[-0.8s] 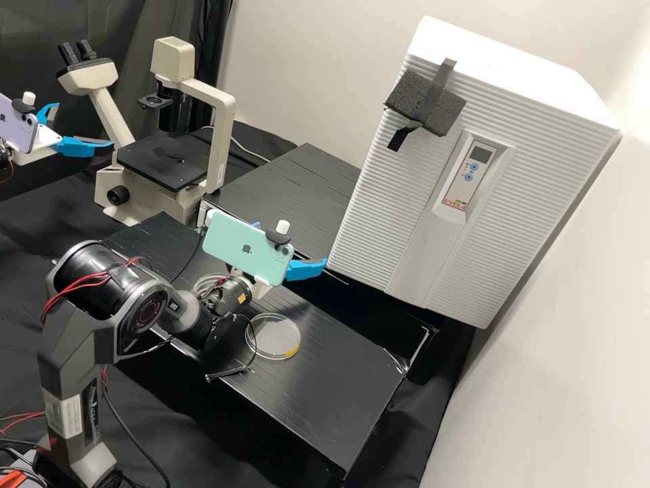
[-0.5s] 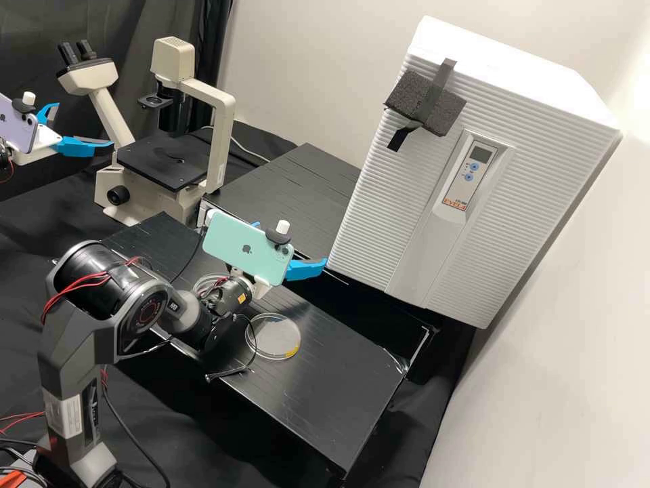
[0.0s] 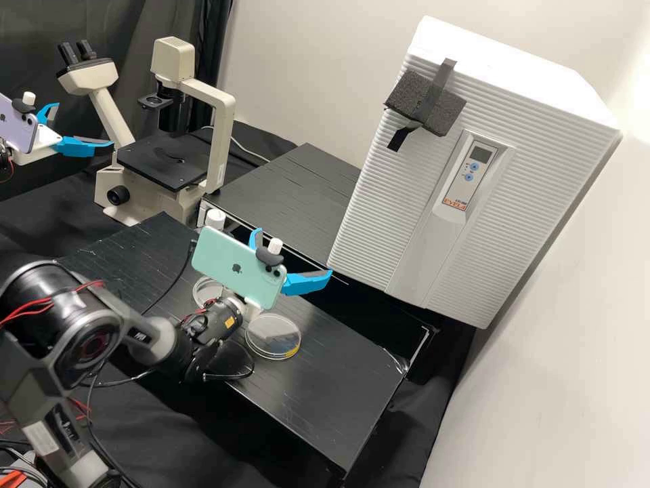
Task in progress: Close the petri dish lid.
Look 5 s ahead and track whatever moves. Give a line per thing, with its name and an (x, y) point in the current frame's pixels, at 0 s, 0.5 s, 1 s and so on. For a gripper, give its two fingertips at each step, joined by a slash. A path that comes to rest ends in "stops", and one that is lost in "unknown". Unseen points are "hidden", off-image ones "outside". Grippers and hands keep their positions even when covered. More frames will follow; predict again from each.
clear petri dish lid: (273, 337) (273, 337) (273, 337) (273, 337) (273, 337) (272, 336) (274, 336) (276, 336) (277, 337) (268, 308) (222, 264)
robot's right gripper: (330, 280)/(261, 236) (327, 325)/(260, 274) (325, 347)/(258, 293) (328, 364)/(261, 311) (325, 364)/(257, 312) (316, 355)/(245, 307) (308, 351)/(256, 315) (309, 351)/(258, 315) (311, 351)/(260, 314) (306, 323)/(252, 286) (261, 271)/(198, 245)

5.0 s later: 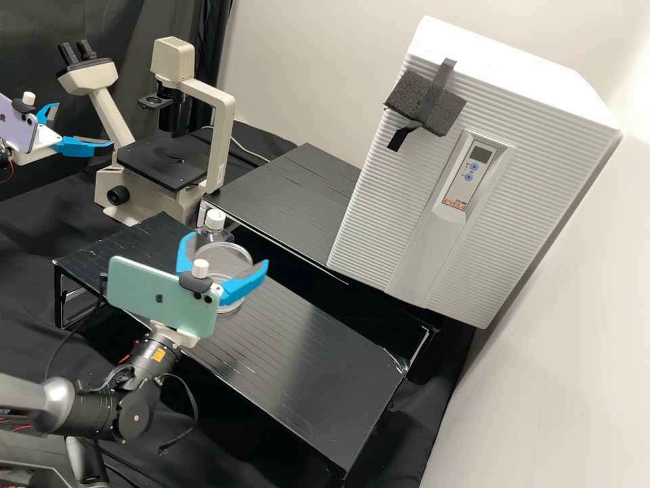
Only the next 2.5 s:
clear petri dish lid: (222, 264) (215, 276) (218, 288) (230, 294) stops
clear petri dish base: (217, 293) (217, 293) (218, 293) (230, 297) stops
robot's right gripper: (261, 271)/(198, 245) (250, 276)/(190, 253) (254, 288)/(198, 264) (266, 295)/(212, 269) (275, 302)/(202, 268) (279, 293)/(204, 252)

